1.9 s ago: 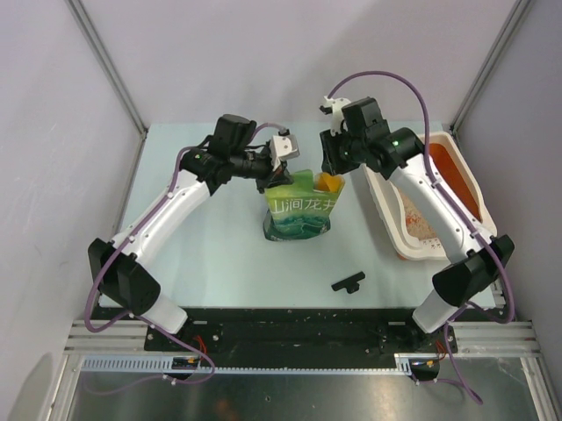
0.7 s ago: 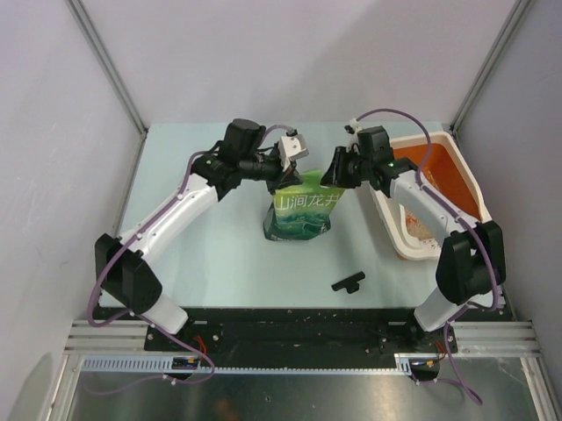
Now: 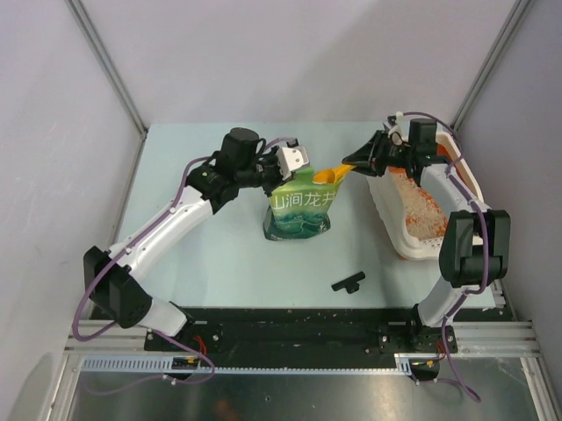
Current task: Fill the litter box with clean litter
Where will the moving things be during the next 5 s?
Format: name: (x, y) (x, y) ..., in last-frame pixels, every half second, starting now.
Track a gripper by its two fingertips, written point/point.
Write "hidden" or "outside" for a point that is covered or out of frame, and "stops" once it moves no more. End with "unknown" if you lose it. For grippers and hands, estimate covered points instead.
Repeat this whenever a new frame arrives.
yellow plastic scoop: (336, 172) (341, 172) (343, 168) (346, 170) (349, 167) (353, 166) (356, 162) (357, 159) (360, 161) (385, 156) (426, 151)
robot's right gripper: (343, 162)/(345, 166) (352, 160)/(353, 164) (357, 155)/(357, 160) (361, 159)/(361, 163) (365, 155)/(365, 159) (374, 153)/(373, 158) (376, 149)/(375, 153) (379, 145)/(377, 150) (381, 150)/(379, 154) (403, 144)/(401, 149) (457, 144)/(455, 149)

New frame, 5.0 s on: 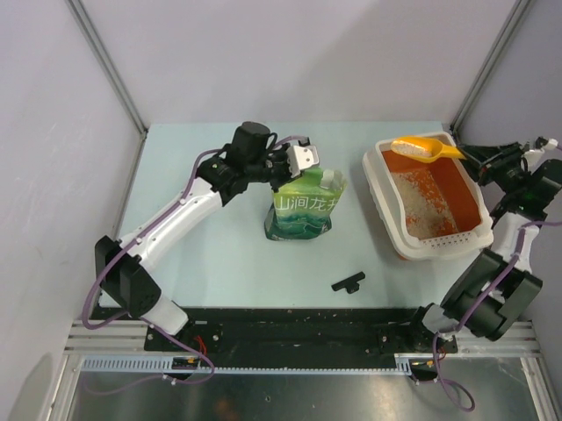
yellow plastic scoop: (429, 150) (444, 170) (464, 192) (453, 175) (383, 164) (338, 162) (336, 174) (330, 180) (326, 186) (326, 181) (333, 170)
robot's left gripper: (304, 174)/(304, 174) (306, 178)/(306, 178) (309, 184)/(309, 185) (308, 186)/(308, 186) (307, 184)/(307, 184) (305, 181)/(305, 181) (305, 178)/(305, 178) stops
robot's right gripper: (458, 145)/(457, 150) (468, 164)/(470, 169) (488, 188)/(493, 194) (468, 159)/(475, 163) (376, 140)/(381, 138) (347, 146)/(351, 141) (335, 165)/(339, 160) (323, 173)/(328, 170) (320, 181)/(326, 179) (322, 174)/(326, 176) (340, 158)/(342, 162)

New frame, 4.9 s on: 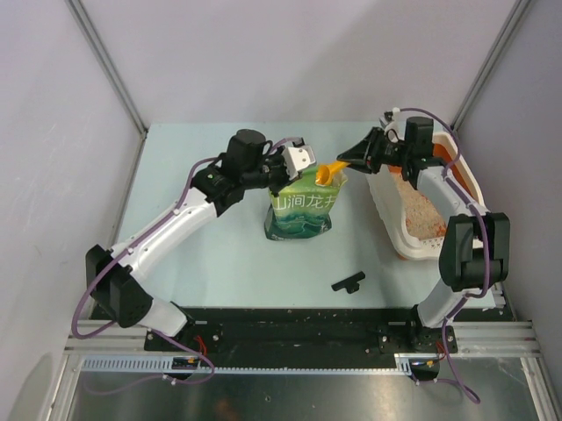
yellow plastic scoop: (331, 170) (343, 166) (349, 166) (351, 166) (356, 164) (367, 166) (397, 165) (443, 173) (471, 189) (463, 188) (399, 139)
robot's right gripper: (339, 158)/(341, 162) (359, 152)/(359, 157) (366, 152)/(367, 156) (374, 151)/(374, 155) (377, 149)/(377, 154) (391, 152)/(390, 157) (425, 155)/(423, 159) (479, 172)/(477, 177) (497, 187)/(498, 193) (474, 175)/(481, 179) (409, 128)/(417, 126)

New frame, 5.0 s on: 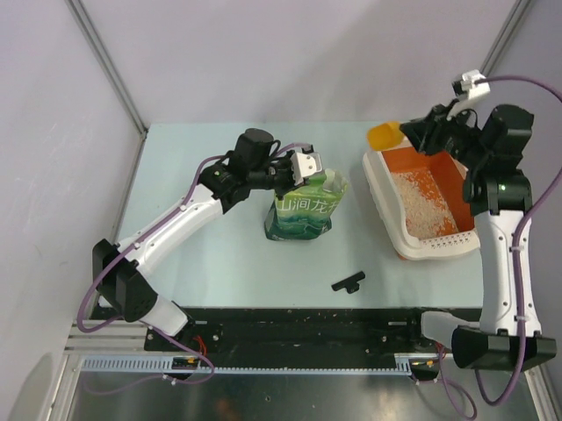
yellow plastic scoop: (393, 134) (348, 172) (332, 179) (329, 183) (324, 187) (322, 184) (324, 179) (331, 174) (338, 170) (346, 168) (353, 166)
robot's right gripper: (403, 125)/(409, 123) (356, 155)/(360, 153) (327, 168)/(332, 165) (325, 177)/(331, 175) (319, 178)/(324, 178) (318, 175)/(322, 176) (320, 170)/(323, 172) (337, 164)/(339, 167) (350, 156)/(352, 160) (370, 150)/(370, 154) (375, 151)/(374, 156)

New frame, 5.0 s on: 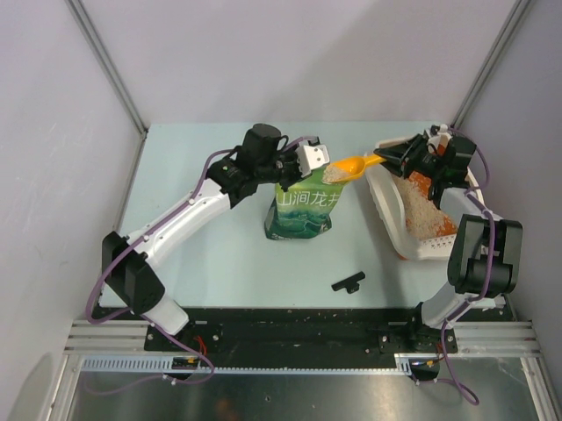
yellow plastic scoop: (354, 166) (360, 164) (365, 163) (383, 162) (410, 161) (426, 168) (440, 175) (453, 192) (460, 175) (462, 173) (412, 154)
robot's right gripper: (374, 152)/(374, 156) (380, 152)/(379, 157) (384, 153)/(383, 158) (402, 147)/(400, 152) (434, 153)/(431, 158) (453, 164)/(450, 169) (469, 172)/(467, 178) (478, 193)/(478, 199) (482, 163)/(485, 169) (490, 163)/(494, 169) (407, 135)/(413, 135)

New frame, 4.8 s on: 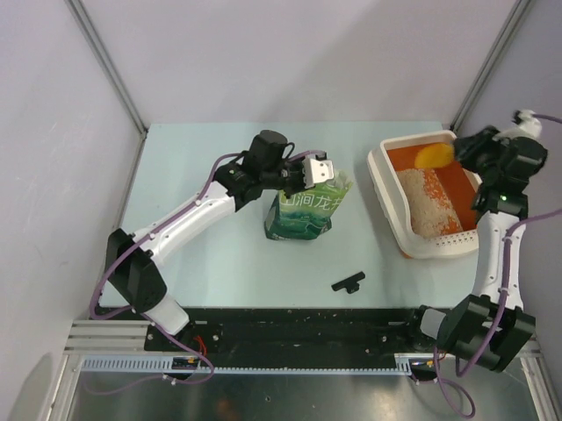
yellow plastic scoop: (441, 154) (349, 154) (342, 165) (336, 176) (329, 179) (323, 179) (331, 167) (340, 161) (348, 160) (357, 161) (369, 161)
robot's left gripper: (317, 182)/(317, 182) (313, 178)/(313, 178) (311, 177)/(311, 177) (307, 178)/(307, 178) (304, 175)/(304, 175) (300, 175)/(300, 175) (300, 174)/(300, 174) (298, 172)/(298, 172) (299, 169)/(299, 169) stops
robot's right gripper: (455, 141)/(461, 143) (353, 141)/(358, 137) (338, 158)/(342, 153) (326, 172)/(329, 167) (321, 170)/(326, 167) (314, 173)/(319, 173) (333, 154)/(335, 158) (352, 145)/(354, 150) (367, 143)/(368, 148) (375, 143)/(375, 148) (396, 148)/(395, 153)

